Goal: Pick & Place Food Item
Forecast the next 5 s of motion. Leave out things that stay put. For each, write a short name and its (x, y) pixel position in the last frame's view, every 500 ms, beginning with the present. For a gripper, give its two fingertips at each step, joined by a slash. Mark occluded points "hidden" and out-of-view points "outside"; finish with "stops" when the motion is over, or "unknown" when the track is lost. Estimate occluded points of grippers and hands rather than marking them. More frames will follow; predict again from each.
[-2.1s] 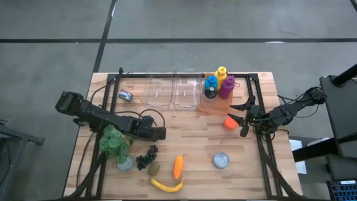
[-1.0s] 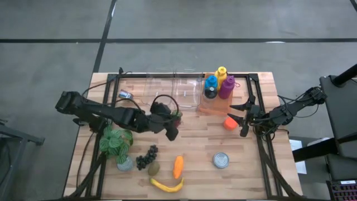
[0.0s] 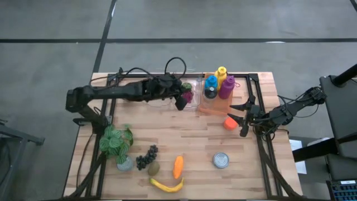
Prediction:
robot's left gripper: (188, 89)/(188, 89) (191, 93)/(191, 93) (189, 96)/(189, 96) (185, 96)/(187, 98) (185, 95)/(188, 100) (182, 97)/(186, 104) (167, 108)/(173, 117) (154, 127)/(160, 135) (143, 151)/(148, 160) (140, 160)/(145, 169) (141, 163)/(143, 175)

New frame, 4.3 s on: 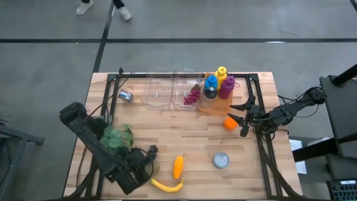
robot's left gripper: (139, 159)/(146, 168) (140, 161)/(144, 171) (142, 163)/(144, 174) (140, 162)/(144, 172) (142, 159)/(145, 168) (142, 155)/(146, 164) (144, 155)/(147, 164) (145, 154)/(148, 163) (146, 156)/(148, 162) stops

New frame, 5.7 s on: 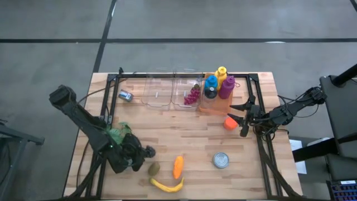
black grape bunch: (144, 152) (147, 143) (153, 129) (155, 127) (158, 117) (162, 108) (164, 106) (170, 100) (177, 93) (180, 91) (180, 92)
robot's left gripper: (147, 150)/(148, 153) (149, 140)/(151, 143) (155, 126)/(158, 128) (158, 126)/(160, 129) (162, 110)/(165, 114) (165, 101)/(167, 105) (167, 99)/(169, 103) (176, 93)/(178, 97) (184, 86)/(187, 89) (185, 81)/(188, 84) (186, 84)/(189, 86)

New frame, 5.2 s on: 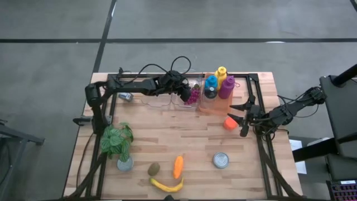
robot's left gripper: (186, 85)/(188, 88) (185, 91)/(188, 93) (185, 90)/(189, 95) (184, 87)/(190, 93) (186, 86)/(192, 94) (179, 99)/(184, 108) (171, 106)/(178, 114) (169, 120)/(177, 129) (169, 138)/(177, 145) (175, 152)/(183, 159) (175, 160)/(184, 167)

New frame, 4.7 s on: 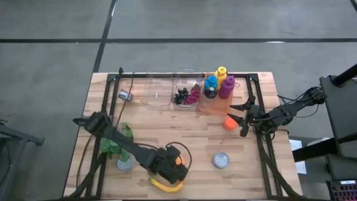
orange oblong fruit: (178, 167) (178, 167) (178, 167) (178, 167) (179, 167) (179, 165) (181, 157) (183, 149) (183, 129) (182, 107) (184, 97)
robot's left gripper: (177, 158)/(185, 166) (175, 163)/(184, 169) (176, 163)/(184, 170) (177, 164)/(186, 170) (177, 163)/(185, 170) (179, 165)/(185, 169) (181, 159)/(187, 164) (183, 147)/(189, 152) (183, 122)/(190, 127) (182, 103)/(188, 108) (186, 96)/(192, 101)

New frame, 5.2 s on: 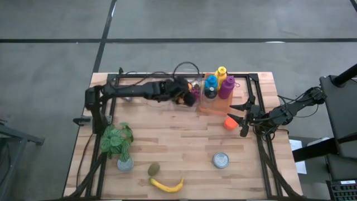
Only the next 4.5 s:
orange oblong fruit: (185, 93) (182, 78) (185, 84) (184, 85) (184, 84) (187, 83) (190, 83) stops
robot's left gripper: (184, 88)/(190, 92) (181, 76)/(188, 79) (184, 82)/(190, 84) (182, 83)/(189, 84) (180, 83)/(189, 85) (181, 83)/(189, 85) (182, 85)/(190, 88) (184, 98)/(191, 106) (165, 118)/(173, 126) (156, 138)/(165, 145)

